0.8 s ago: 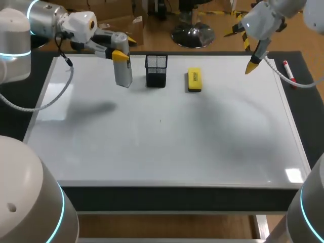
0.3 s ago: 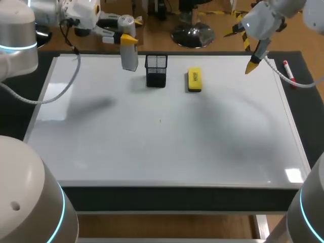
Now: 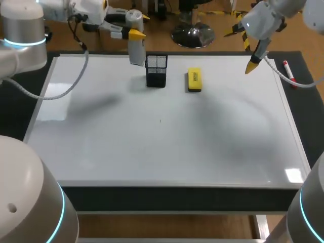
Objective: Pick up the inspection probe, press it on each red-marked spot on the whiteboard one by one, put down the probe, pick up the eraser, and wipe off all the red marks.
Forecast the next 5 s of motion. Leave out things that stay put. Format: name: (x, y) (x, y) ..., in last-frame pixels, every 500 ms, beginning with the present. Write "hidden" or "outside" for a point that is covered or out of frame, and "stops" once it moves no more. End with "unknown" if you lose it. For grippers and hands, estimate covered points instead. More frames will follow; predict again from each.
gray inspection probe: (136, 38) (145, 35) (152, 34) (155, 37) (155, 42) (155, 46) (155, 50) (156, 54) (156, 57) stops
robot's left gripper: (144, 26) (154, 21) (160, 21) (162, 24) (162, 27) (162, 33) (162, 38) (163, 42) (163, 45) stops

